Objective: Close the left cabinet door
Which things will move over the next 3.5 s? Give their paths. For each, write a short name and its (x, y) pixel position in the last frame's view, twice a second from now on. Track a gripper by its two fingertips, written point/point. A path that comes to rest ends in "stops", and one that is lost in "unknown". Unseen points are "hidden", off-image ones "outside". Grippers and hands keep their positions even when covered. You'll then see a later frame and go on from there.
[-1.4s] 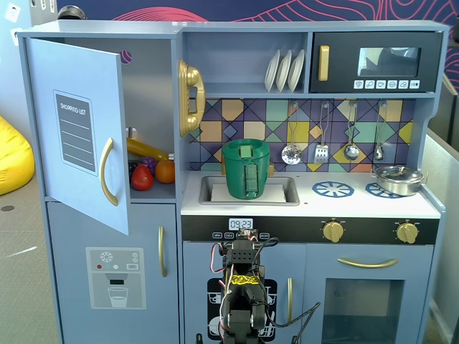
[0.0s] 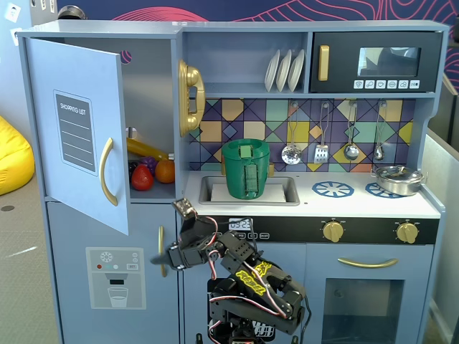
blue cabinet door with shopping list: (77, 132) (78, 132) (79, 131) (89, 127) (102, 121) stops
gripper: (161, 260)/(160, 260) (128, 233)/(128, 233) (102, 200)/(102, 200) (114, 184)/(114, 184) (154, 171)/(154, 171) (164, 201)/(164, 201) (238, 282)/(238, 282) (251, 312)/(251, 312)

